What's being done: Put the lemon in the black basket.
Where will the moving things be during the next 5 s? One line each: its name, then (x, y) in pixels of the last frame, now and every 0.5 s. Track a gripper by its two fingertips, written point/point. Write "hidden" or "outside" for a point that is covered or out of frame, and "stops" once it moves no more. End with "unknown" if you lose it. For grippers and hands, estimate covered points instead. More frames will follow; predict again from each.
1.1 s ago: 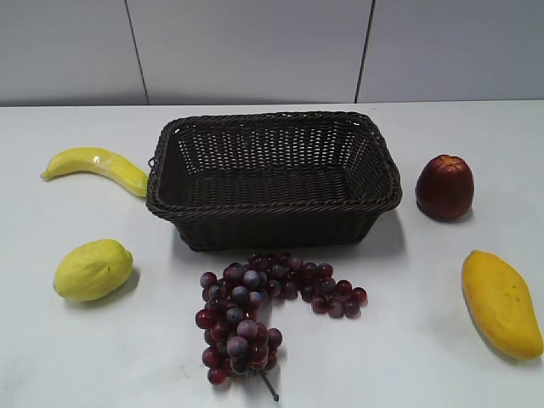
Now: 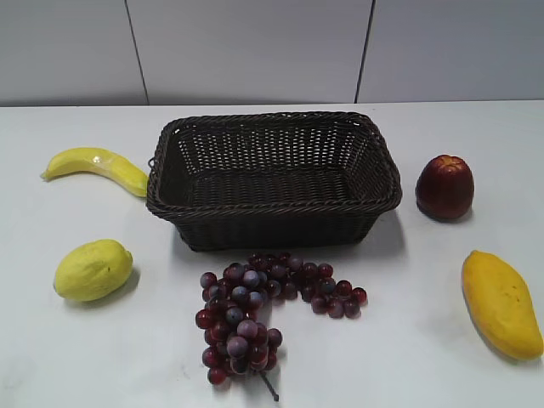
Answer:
yellow lemon: (93, 270) (93, 270) (93, 270) (93, 270) (88, 261) (105, 162) (189, 109) (278, 167) (335, 178) (341, 181) (341, 181)
robot's left gripper: outside outside (36, 206)/(75, 237) (79, 243)/(107, 272) (87, 266)/(111, 292) (84, 159)/(112, 184) (203, 100)/(239, 112) (237, 140)/(275, 157) (177, 60)/(217, 75) outside/(15, 134) outside

